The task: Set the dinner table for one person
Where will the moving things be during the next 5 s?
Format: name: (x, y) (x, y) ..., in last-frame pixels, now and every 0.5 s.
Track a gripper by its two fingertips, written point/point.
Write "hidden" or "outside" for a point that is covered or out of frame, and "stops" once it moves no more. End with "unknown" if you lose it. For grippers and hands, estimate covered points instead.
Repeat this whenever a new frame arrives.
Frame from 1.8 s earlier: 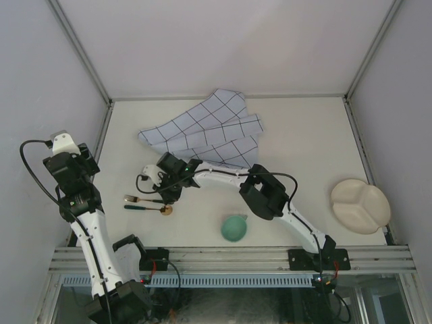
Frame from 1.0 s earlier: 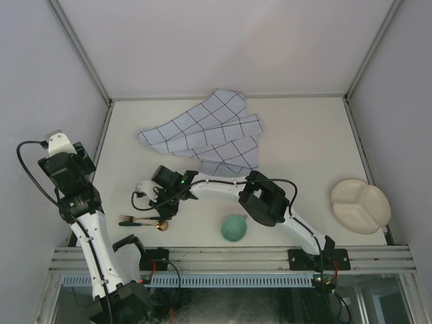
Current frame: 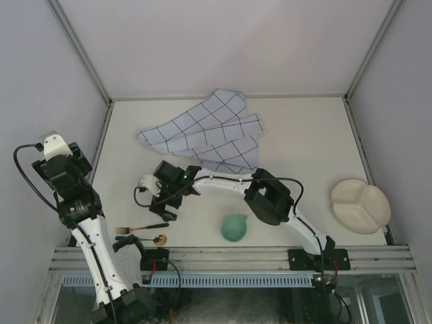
light blue checked cloth: (212, 134) (212, 134) (212, 134) (212, 134) (212, 134) (212, 134) (212, 134) (213, 134) (217, 133) (224, 134) (228, 135)
robot's left gripper: (51, 169)/(73, 158) (76, 151)/(97, 144) (116, 139)/(133, 136) (124, 128)/(139, 124) (122, 127)/(137, 123) (121, 130)/(136, 126) (119, 131)/(135, 127) (120, 135)/(135, 131) (131, 136)/(148, 136) (141, 135)/(158, 137) (149, 145)/(163, 153)
robot's right gripper: (166, 218)/(170, 198) (231, 116)/(248, 100) (262, 126)/(280, 116) (266, 116)/(284, 111) (264, 121)/(276, 124) (256, 126)/(266, 131) (253, 129)/(262, 133) (255, 132)/(256, 132) (259, 122)/(259, 122) (263, 124)/(264, 124) (263, 127)/(264, 127)

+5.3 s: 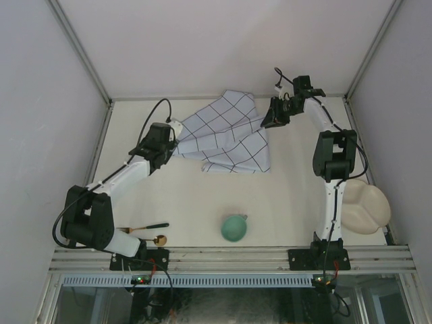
robot's left gripper: (147, 145)/(161, 152) (143, 145)/(157, 152) (141, 144)/(156, 151) (141, 147)/(155, 154) (138, 147)/(153, 153) (137, 147)/(152, 152) (136, 147)/(152, 152) (137, 148)/(153, 153) (138, 147)/(153, 152) (137, 145)/(152, 151) (135, 143)/(151, 148)
robot's right gripper: (262, 126)/(265, 127) (264, 126)/(269, 126) (264, 131)/(270, 130) (270, 135)/(279, 132) (255, 138)/(258, 123) (258, 134)/(259, 121) (261, 139)/(262, 125) (261, 133)/(262, 121) (258, 123)/(259, 116) (258, 117)/(258, 117) (262, 119)/(268, 102)

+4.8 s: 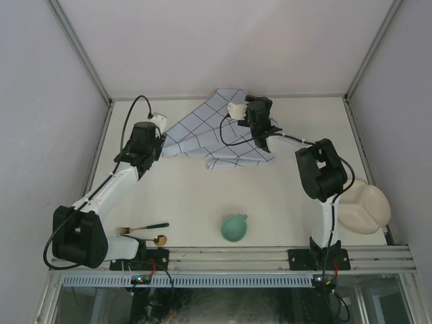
robot's right gripper: (260, 113)/(266, 99) (264, 131)/(268, 114) (262, 126)/(266, 109) (261, 123)/(265, 107) (259, 117)/(261, 108) (264, 108)/(279, 96) (269, 119)/(279, 125) (263, 121)/(272, 130) (271, 106)/(283, 112) (264, 117)/(275, 124) (263, 113)/(274, 120)

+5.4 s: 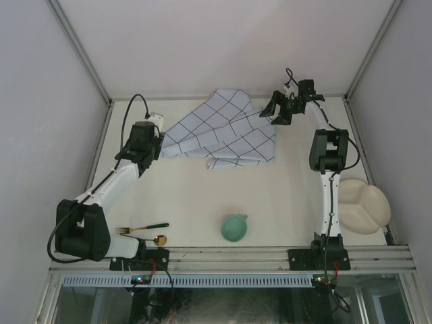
robot's left gripper: (134, 145)/(150, 149) (134, 145)/(150, 148) (134, 145)/(150, 149) (133, 145)/(149, 149) (133, 145)/(149, 149) (132, 145)/(148, 149) (131, 145)/(148, 149) (130, 145)/(146, 149) (127, 145)/(144, 149) stops

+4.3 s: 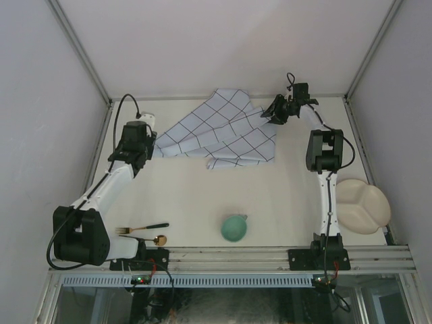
light blue checked cloth: (224, 132) (227, 131) (230, 130) (241, 129) (249, 129) (252, 128) (252, 128) (252, 128) (252, 128) (249, 130) (236, 134)
robot's left gripper: (126, 145)/(143, 149) (124, 146)/(141, 149) (139, 148)/(155, 153) (156, 149)/(171, 156) (155, 157)/(165, 168) (170, 147)/(182, 158) (175, 161)/(185, 172) (176, 157)/(187, 168) (179, 163)/(179, 163) (170, 154)/(170, 154) (152, 119)/(152, 119)
robot's right gripper: (261, 117)/(266, 122) (262, 120)/(263, 120) (268, 100)/(268, 100) (278, 93)/(278, 93) (286, 86)/(286, 86) (287, 83)/(287, 84) (289, 83)/(289, 83) (289, 83)/(289, 83) (288, 84)/(289, 84) (290, 88)/(290, 89) (314, 91)/(314, 91)

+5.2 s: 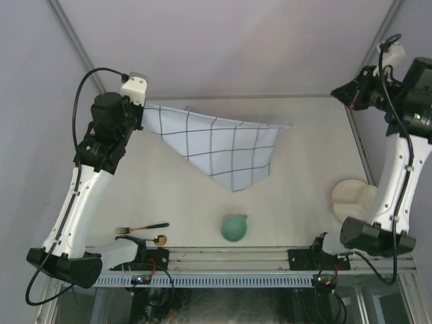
light blue checked cloth: (219, 142) (184, 169) (168, 178) (165, 178) (164, 180) stops
robot's left gripper: (136, 107)/(136, 107) (133, 119)/(133, 119) (125, 138)/(125, 138) (122, 142)/(122, 142) (104, 164)/(104, 164) (100, 165)/(100, 165) (88, 169)/(88, 169) (84, 171)/(84, 171) stops
robot's right gripper: (331, 92)/(332, 92) (301, 116)/(315, 113) (260, 116)/(274, 110) (229, 145)/(240, 129) (207, 145)/(212, 123) (185, 178)/(184, 157) (180, 184)/(178, 163) (176, 182)/(174, 161) (172, 175)/(171, 155) (167, 166)/(167, 152) (161, 155)/(161, 154)

